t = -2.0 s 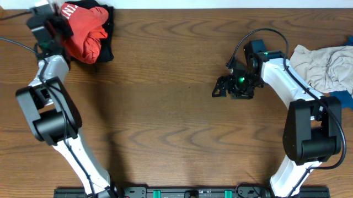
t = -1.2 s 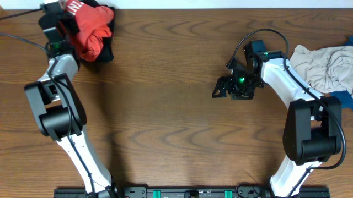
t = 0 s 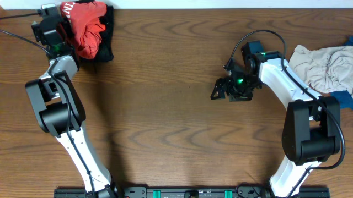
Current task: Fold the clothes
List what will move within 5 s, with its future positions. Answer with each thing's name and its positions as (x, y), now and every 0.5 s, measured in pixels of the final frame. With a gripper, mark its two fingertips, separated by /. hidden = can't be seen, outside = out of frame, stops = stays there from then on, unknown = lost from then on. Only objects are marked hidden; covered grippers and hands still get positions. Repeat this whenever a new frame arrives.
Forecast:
robot's left gripper: (36, 23)/(56, 19) outside outside (73, 9)/(89, 7) (54, 7)/(72, 5) (38, 3)/outside (40, 3)/outside (50, 12)/(68, 10) outside (72, 4)/(89, 4) outside

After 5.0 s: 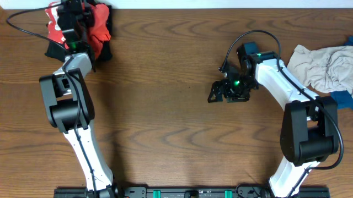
robot's left gripper: (63, 0)/outside (46, 7)/(64, 4) (48, 12)/(66, 10) outside outside (91, 38)/(122, 53) (108, 87)/(137, 106) (115, 91)/(140, 105) (117, 89)/(140, 100) stops
robot's right gripper: (209, 100)/(227, 101) (209, 100)/(226, 101) (209, 100)/(225, 100) (220, 84)/(241, 83) (244, 100)/(268, 99) (256, 128)/(282, 130) (261, 123)/(292, 127) (264, 120)/(296, 125) (265, 120)/(297, 125) (265, 120)/(297, 125) (269, 124)/(300, 132)

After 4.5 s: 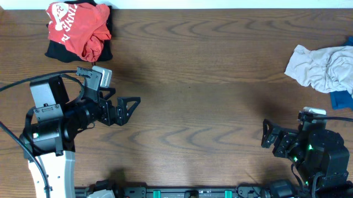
robot's left gripper: (117, 89)/(140, 99) (117, 89)/(140, 99) (117, 88)/(140, 99) (117, 88)/(140, 99) (117, 88)/(140, 99) (117, 88)/(139, 99) (117, 88)/(140, 99) (117, 88)/(140, 99) (117, 88)/(139, 99) (116, 100)/(140, 109) (120, 114)/(145, 123)
robot's right gripper: (265, 120)/(297, 125) (269, 124)/(300, 132) (278, 130)/(310, 140) (276, 107)/(307, 113) (271, 105)/(302, 108) (267, 107)/(297, 110) stops

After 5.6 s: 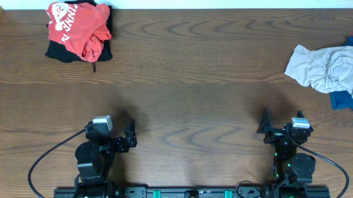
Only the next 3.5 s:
robot's left gripper: (109, 121)/(134, 120) (107, 118)/(133, 118) (104, 112)/(131, 113) (103, 110)/(130, 111) stops

